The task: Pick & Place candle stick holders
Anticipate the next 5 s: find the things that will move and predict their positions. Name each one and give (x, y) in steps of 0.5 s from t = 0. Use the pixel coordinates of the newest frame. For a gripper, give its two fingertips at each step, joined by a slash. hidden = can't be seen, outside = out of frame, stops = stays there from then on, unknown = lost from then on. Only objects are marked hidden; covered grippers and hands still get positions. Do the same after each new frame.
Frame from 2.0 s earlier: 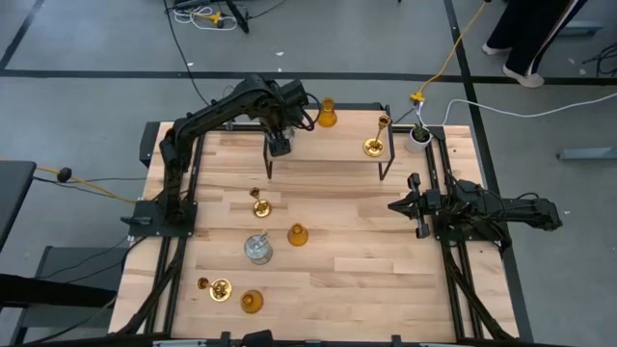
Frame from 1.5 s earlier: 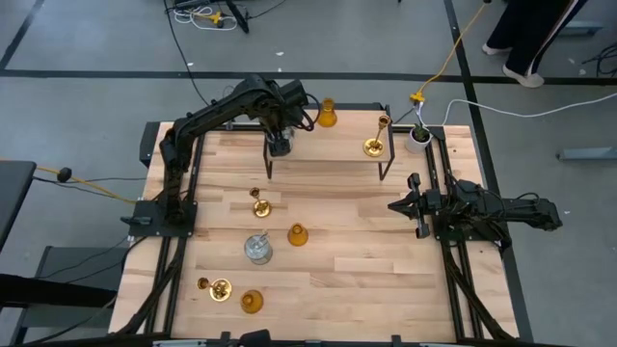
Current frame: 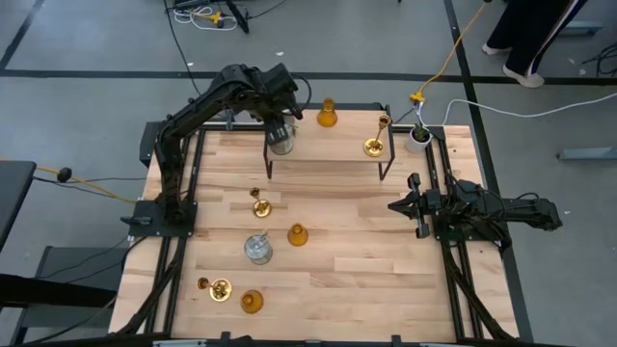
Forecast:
silver tin can: (281, 137) (281, 137) (281, 137) (281, 137) (284, 136) (289, 133) (290, 133) (293, 131) (297, 130) (300, 128) hidden
robot's left gripper: (274, 113)/(278, 123) (271, 113)/(271, 113) (270, 120)/(270, 120) (259, 137)/(259, 137) (272, 140)/(272, 140) (284, 141)/(284, 141) (275, 138)/(275, 138) (280, 136)/(280, 136) (288, 132)/(288, 132) (291, 137)/(291, 138) (311, 137)/(311, 137)

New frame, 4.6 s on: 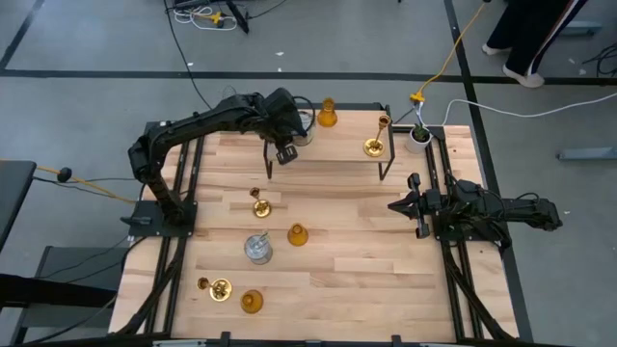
robot's left gripper: (294, 141)/(294, 141) (312, 136)/(312, 136) (310, 135)/(310, 135) (305, 130)/(305, 130) (302, 136)/(302, 136) (293, 170)/(293, 171) (282, 190)/(282, 190) (265, 200)/(264, 202) (260, 213)/(258, 216) (259, 223)/(249, 239) (261, 229)/(249, 254)

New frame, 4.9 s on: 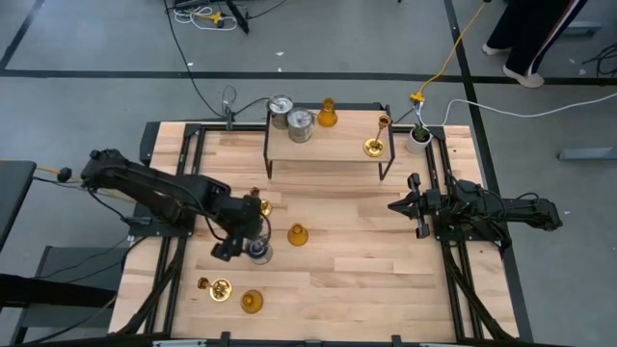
silver tin can: (258, 249) (258, 249) (258, 249) (258, 249) (258, 249) (258, 248) (258, 248) (263, 251) (271, 249) (285, 237) (297, 210)
robot's left gripper: (259, 229)/(246, 253) (262, 233)/(257, 259) (260, 234)/(257, 260) (259, 234)/(258, 260) (253, 236)/(254, 262) (262, 234)/(263, 259) (260, 234)/(262, 259) (263, 238)/(266, 261) (271, 242)/(274, 265) (282, 224)/(286, 248) (292, 194)/(296, 219)

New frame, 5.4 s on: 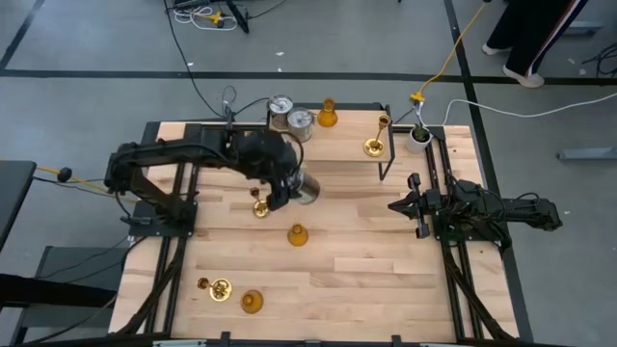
silver tin can: (303, 187) (296, 161) (289, 139) (286, 136) (283, 137) stops
robot's left gripper: (297, 169)/(301, 194) (290, 140)/(296, 164) (280, 123)/(287, 146) (281, 122)/(289, 143) (278, 126)/(286, 146) stops

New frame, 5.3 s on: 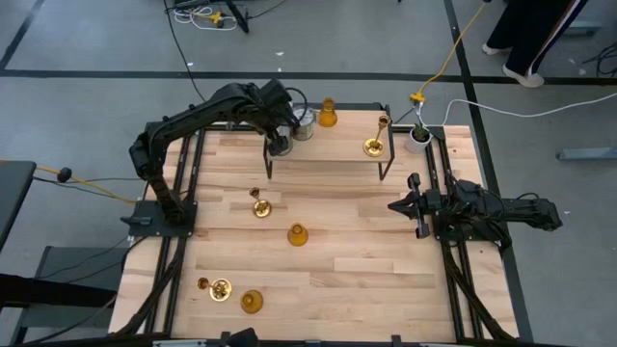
robot's left gripper: (275, 122)/(285, 143) (274, 117)/(284, 139) (278, 118)/(287, 141) (287, 143)/(291, 158) (280, 150)/(282, 157) (281, 143)/(281, 146) (280, 141)/(281, 142) (279, 140)/(280, 141) (289, 139)/(290, 140) (311, 135)/(311, 135) (315, 131)/(315, 132)

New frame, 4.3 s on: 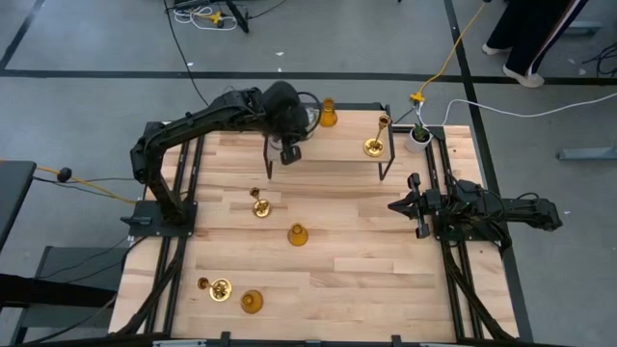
robot's left gripper: (305, 137)/(306, 138) (315, 131)/(316, 132) (307, 150)/(307, 151) (297, 171)/(297, 172) (289, 176)/(289, 176) (266, 183)/(266, 184) (249, 184)/(249, 185) (244, 183)/(245, 188) (245, 183)/(246, 188) (246, 180)/(247, 186) (249, 176)/(251, 181)
robot's right gripper: (389, 207)/(389, 206) (389, 207)/(389, 206) (389, 207)/(389, 206) (389, 207)/(389, 206) (389, 207)/(389, 206) (389, 207)/(389, 206) (389, 207)/(389, 206) (389, 207)/(389, 206) (389, 207)/(389, 206) (394, 203)/(393, 201) (413, 157)/(413, 156)

